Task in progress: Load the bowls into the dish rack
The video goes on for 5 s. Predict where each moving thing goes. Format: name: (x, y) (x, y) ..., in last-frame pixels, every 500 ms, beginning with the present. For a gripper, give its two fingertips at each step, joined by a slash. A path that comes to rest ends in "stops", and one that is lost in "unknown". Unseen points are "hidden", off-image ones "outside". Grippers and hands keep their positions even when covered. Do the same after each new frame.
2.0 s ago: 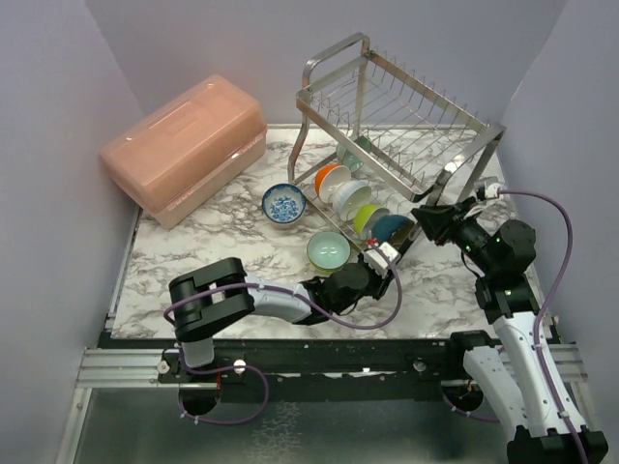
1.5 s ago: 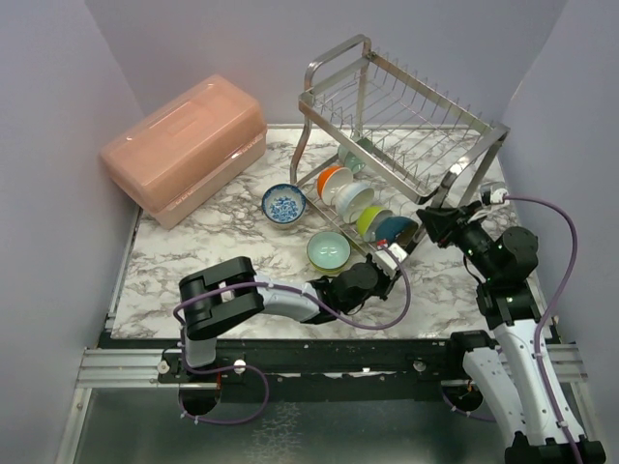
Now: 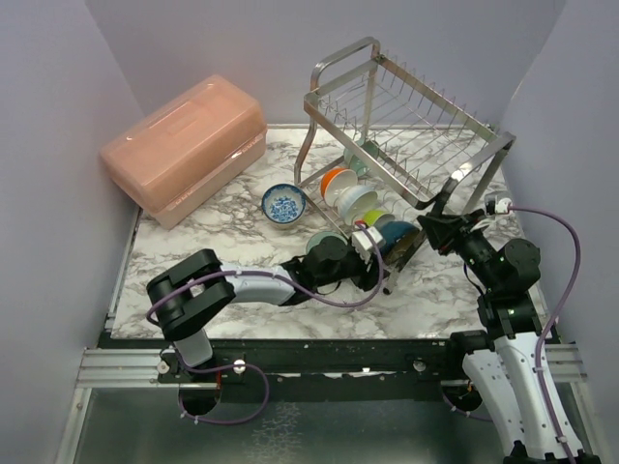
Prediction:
metal dish rack: (399, 152) (399, 152) (399, 152) (402, 152) (411, 151) (426, 149) (436, 146) stops
robot's left gripper: (379, 258)/(390, 273) (359, 241)/(377, 258) (330, 219)/(347, 222) (326, 215)/(334, 212) (333, 209)/(337, 208) (348, 193)/(351, 192) (356, 180)/(358, 179) (358, 175)/(362, 175) (342, 187)/(354, 187) (359, 211)/(374, 219) (395, 205)/(410, 224)
robot's right gripper: (423, 213)/(428, 212) (422, 213)/(427, 212) (422, 213)/(427, 212) (422, 214)/(427, 213) (420, 216)/(425, 214) (415, 215)/(419, 212) (409, 204)/(414, 201) (407, 199)/(412, 196) (401, 213)/(415, 209) (412, 231)/(431, 233) (424, 237)/(445, 245)

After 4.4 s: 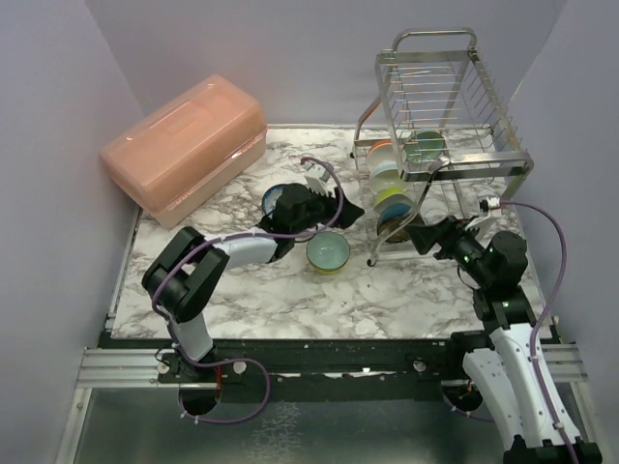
metal dish rack: (439, 145) (439, 145) (439, 145) (437, 145) (424, 131) (410, 126) (401, 126) stops
robot's left gripper: (348, 205)/(363, 210) (388, 207)/(403, 225) (408, 210)/(415, 219) (404, 211)/(409, 216) (379, 194)/(384, 199) (351, 180)/(356, 184) (310, 177)/(341, 191) (293, 230)/(320, 235) (304, 250)/(314, 252) (306, 251)/(310, 252) (306, 253)/(306, 253)
robot's right gripper: (407, 226)/(426, 226) (424, 236)/(445, 244) (423, 237)/(446, 246) (421, 237)/(444, 246) (413, 240)/(435, 248) (411, 240)/(433, 248) (410, 241)/(432, 248) (407, 242)/(429, 249) (407, 243)/(428, 249) (405, 243)/(426, 250) (398, 248)/(417, 253)

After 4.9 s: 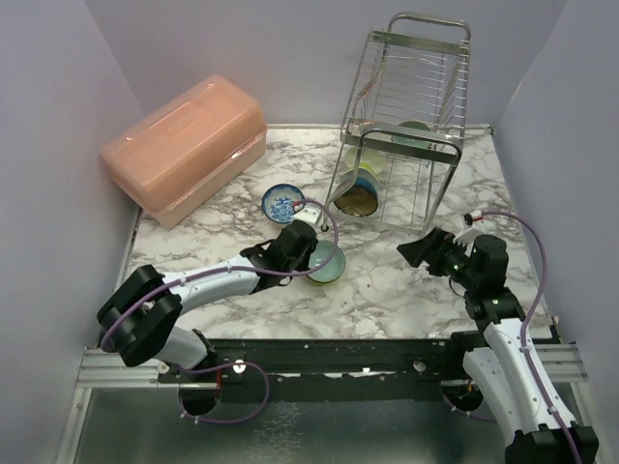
pale green bowl: (324, 261) (326, 258) (342, 261) (358, 263) (364, 263) (367, 259) (368, 259) (373, 261) stops
robot's left gripper: (306, 253)/(306, 253) (308, 248)/(308, 249) (321, 244)/(322, 245) (346, 257)/(346, 257) (349, 250)/(349, 250) (354, 244)/(354, 244) (355, 243)/(356, 243) (361, 246)/(362, 246) (362, 245)/(362, 245) (354, 232)/(372, 246) (337, 233)/(363, 250)
robot's right gripper: (400, 246)/(419, 252) (390, 250)/(407, 251) (384, 256)/(398, 255) (382, 262)/(393, 260) (382, 261)/(391, 257) stops

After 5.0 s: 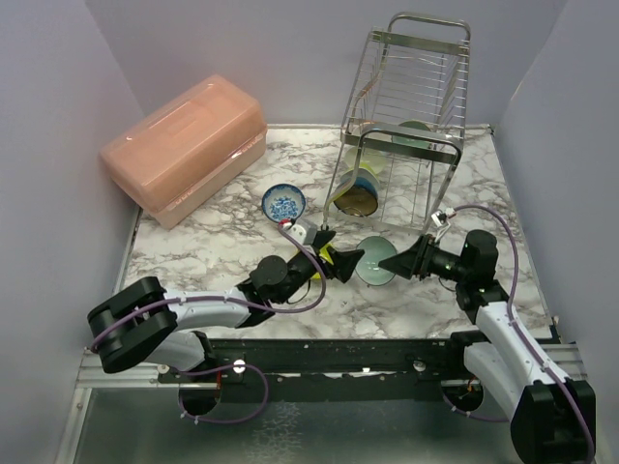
pale green bowl: (376, 260) (384, 254) (417, 241) (441, 237) (453, 237) (456, 236) (463, 230) (465, 225) stops
robot's left gripper: (337, 232)/(363, 249) (321, 228)/(351, 240) (339, 203)/(366, 217) (385, 219)/(402, 228) (409, 214)/(410, 214) (412, 221)/(412, 221) (402, 227)/(402, 227) (384, 255)/(388, 257) (402, 238)/(417, 250) (431, 211)/(444, 222) (430, 214)/(435, 218)
robot's right gripper: (381, 262)/(387, 260) (387, 257)/(397, 254) (413, 244)/(430, 245) (439, 239)/(458, 247) (449, 237)/(468, 247) (453, 236)/(472, 247) (459, 233)/(480, 243) (461, 227)/(482, 236) (463, 227)/(485, 237) stops

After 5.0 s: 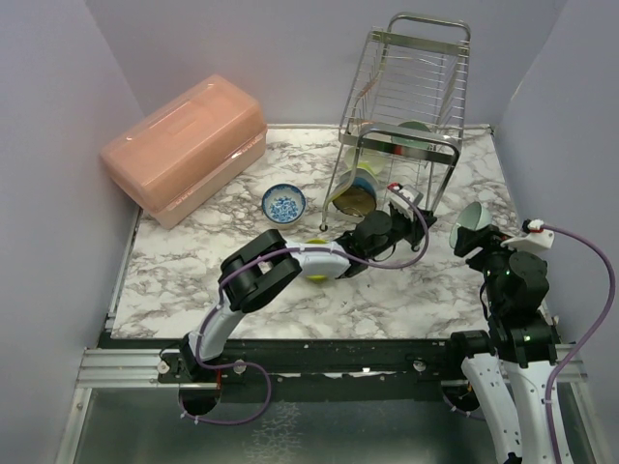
metal dish rack: (400, 127) (389, 130) (385, 137) stops
pale green bowl: (470, 225) (460, 222) (435, 225) (424, 208) (411, 199) (412, 189) (423, 174) (416, 169) (406, 167) (400, 168) (399, 168)
robot's left gripper: (430, 214)/(435, 218) (409, 222)/(414, 225) (396, 232)/(400, 235) (380, 234)/(402, 256) (339, 233)/(363, 258) (307, 239)/(333, 266) (298, 239)/(324, 267) (292, 240)/(319, 267) stops
robot's right gripper: (465, 228)/(487, 237) (455, 225)/(477, 231) (430, 228)/(451, 229) (418, 212)/(440, 208) (402, 211)/(421, 202) (404, 192)/(422, 180) (410, 179)/(426, 166) (407, 171)/(421, 155) (400, 177)/(411, 160) (395, 176)/(405, 158) (396, 178)/(406, 161)

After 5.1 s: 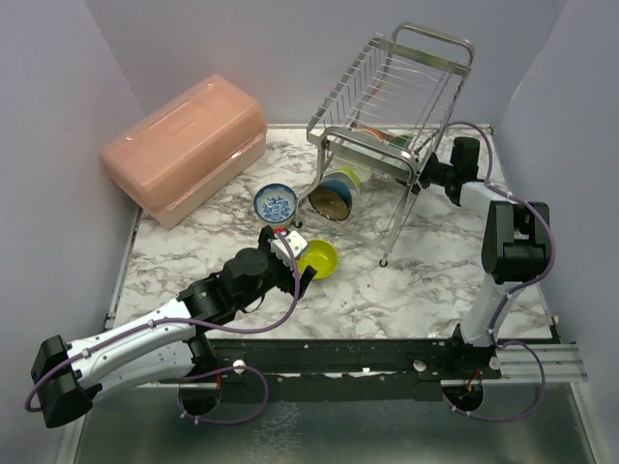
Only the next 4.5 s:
robot's left gripper: (290, 244)/(316, 271) (290, 244)/(316, 271) (288, 243)/(315, 270) (285, 242)/(313, 267) (282, 241)/(312, 262) (288, 256)/(320, 262) (269, 258)/(298, 251) (278, 264)/(304, 259) (301, 263)/(303, 263) (303, 259)/(303, 259)
robot's right gripper: (396, 178)/(405, 161) (394, 180)/(405, 161) (396, 186)/(414, 161) (399, 188)/(423, 167) (411, 191)/(441, 179) (420, 202)/(451, 204) (421, 223)/(448, 236) (423, 229)/(446, 249) (410, 236)/(431, 256) (402, 249)/(422, 267)

